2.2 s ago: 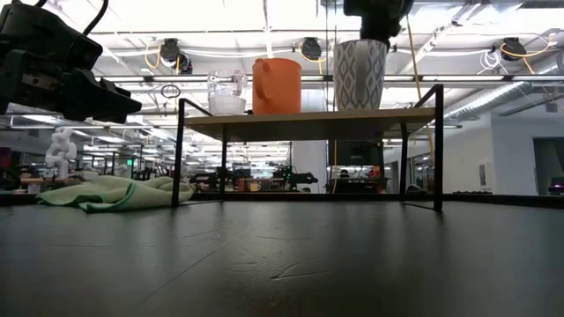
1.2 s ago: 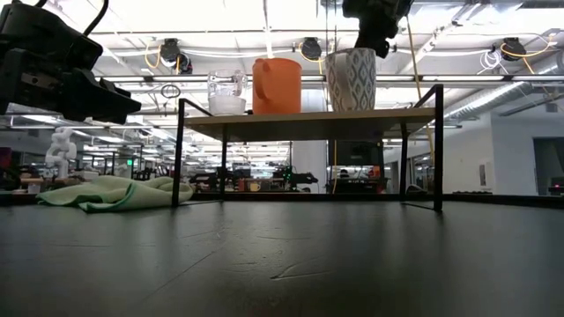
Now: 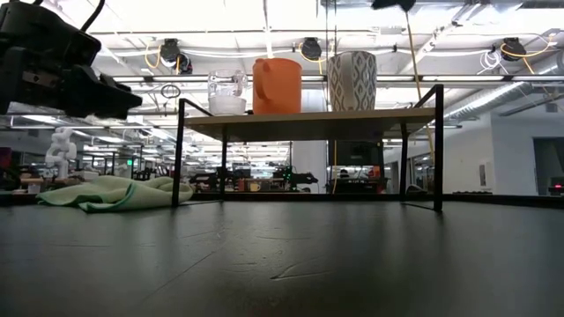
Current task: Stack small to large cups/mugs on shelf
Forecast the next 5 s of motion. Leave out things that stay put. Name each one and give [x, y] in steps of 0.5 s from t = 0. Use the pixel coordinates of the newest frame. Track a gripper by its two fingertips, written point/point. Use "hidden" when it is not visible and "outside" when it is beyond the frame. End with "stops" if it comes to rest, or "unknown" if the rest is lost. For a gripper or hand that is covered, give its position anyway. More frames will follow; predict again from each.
left gripper: [142, 100]/[137, 104] [146, 90]/[143, 94] [151, 93]/[147, 98] [146, 90]/[143, 94] [144, 88]/[141, 93] [143, 87]/[139, 92] [141, 86]/[137, 91] [140, 86]/[137, 91] [139, 93]/[136, 97] [143, 101]/[140, 106] [142, 102]/[139, 107]
right gripper: [384, 5]/[397, 8] [441, 17]/[449, 24] [471, 46]/[477, 49] [461, 63]/[466, 65] [459, 76]/[464, 77] [459, 87]/[464, 87] [459, 98]/[464, 98] [469, 68]/[474, 70] [470, 65]/[475, 67] [459, 75]/[464, 77] [460, 81]/[464, 82]

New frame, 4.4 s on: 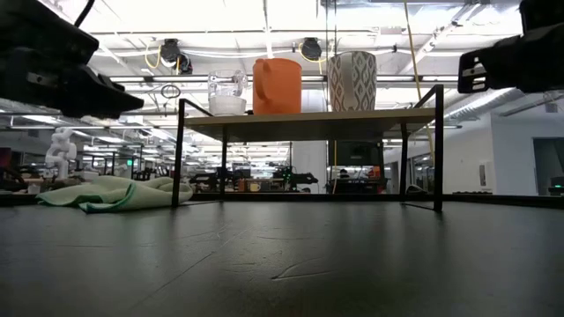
right gripper: [459, 74]/[464, 76] [460, 79]/[464, 81] [460, 85]/[464, 86] stops

